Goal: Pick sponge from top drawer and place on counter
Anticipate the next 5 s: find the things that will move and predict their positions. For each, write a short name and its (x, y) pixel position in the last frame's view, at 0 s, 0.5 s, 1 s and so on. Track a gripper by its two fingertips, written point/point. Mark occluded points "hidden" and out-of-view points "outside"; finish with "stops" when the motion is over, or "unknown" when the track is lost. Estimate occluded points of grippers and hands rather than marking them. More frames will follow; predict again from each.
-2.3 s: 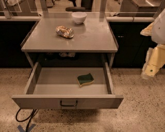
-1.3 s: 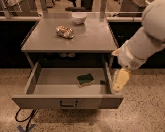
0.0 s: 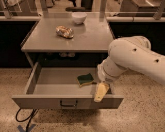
robot gripper: (97, 101)/(98, 67) (97, 93)/(99, 62) (97, 86)/(100, 57) (96, 82)/(100, 55) (94, 85)/(98, 59) (91, 88)/(96, 64) (89, 90)/(92, 65) (86, 90)/(88, 65) (84, 89)/(84, 66) (85, 90)/(84, 67) (86, 92)/(85, 69)

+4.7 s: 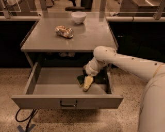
green and yellow sponge: (85, 80) (85, 80) (85, 80) (85, 80) (85, 78) (85, 74) (86, 69) (82, 63) (76, 51) (71, 42) (73, 40)
robot gripper: (85, 90)/(84, 67) (85, 92)/(85, 69) (85, 90)/(84, 72) (84, 87)/(84, 73) (83, 84)/(84, 72) (83, 80)/(84, 69) (84, 75)/(84, 62) (81, 69)/(81, 57) (75, 57)/(75, 45) (71, 48)/(71, 36) (73, 46)/(72, 33)

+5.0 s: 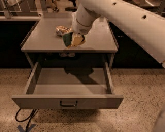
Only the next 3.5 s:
green and yellow sponge: (73, 40) (77, 39) (81, 39) (84, 39) (86, 40) (87, 41) (86, 40) (86, 39)
robot gripper: (73, 46)/(72, 33) (77, 45)/(76, 33) (81, 43)/(80, 33) (84, 43)/(83, 33) (86, 44)/(85, 34) (87, 45)/(86, 35) (86, 44)/(85, 34) (86, 44)/(85, 33)

